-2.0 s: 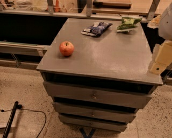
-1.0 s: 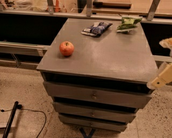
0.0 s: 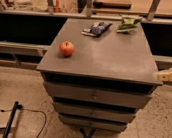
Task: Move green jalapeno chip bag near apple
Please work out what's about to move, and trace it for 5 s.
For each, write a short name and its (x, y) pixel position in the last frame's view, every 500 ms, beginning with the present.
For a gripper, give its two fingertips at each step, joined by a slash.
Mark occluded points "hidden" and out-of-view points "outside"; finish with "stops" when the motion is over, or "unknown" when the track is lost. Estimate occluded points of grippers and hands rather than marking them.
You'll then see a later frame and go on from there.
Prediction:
robot gripper: (154, 76)/(171, 50) (149, 71)/(171, 47) (145, 66)/(171, 45) (139, 60)/(170, 41) (132, 52)/(163, 36) (129, 45)/(159, 29) (127, 39)/(155, 25) (123, 35)/(150, 22) (124, 32)/(145, 22) (125, 29)/(139, 23) (128, 27)/(132, 24)

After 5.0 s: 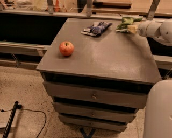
green jalapeno chip bag: (128, 25) (128, 25) (128, 31) (126, 37) (124, 39) (118, 42) (103, 47) (92, 48) (85, 49) (85, 48) (85, 51)
robot gripper: (128, 27)/(132, 24) (130, 26)/(133, 24) (131, 32)/(134, 29) (129, 39)/(131, 36) (127, 42)/(129, 39) (122, 43)/(124, 40) (111, 49)/(112, 44) (101, 49)/(103, 45) (94, 48)/(95, 43) (93, 48)/(94, 43) (92, 53)/(92, 40)

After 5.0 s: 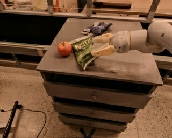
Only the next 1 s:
robot gripper: (92, 53)/(92, 40) (102, 59)/(106, 33) (114, 57)/(124, 29)

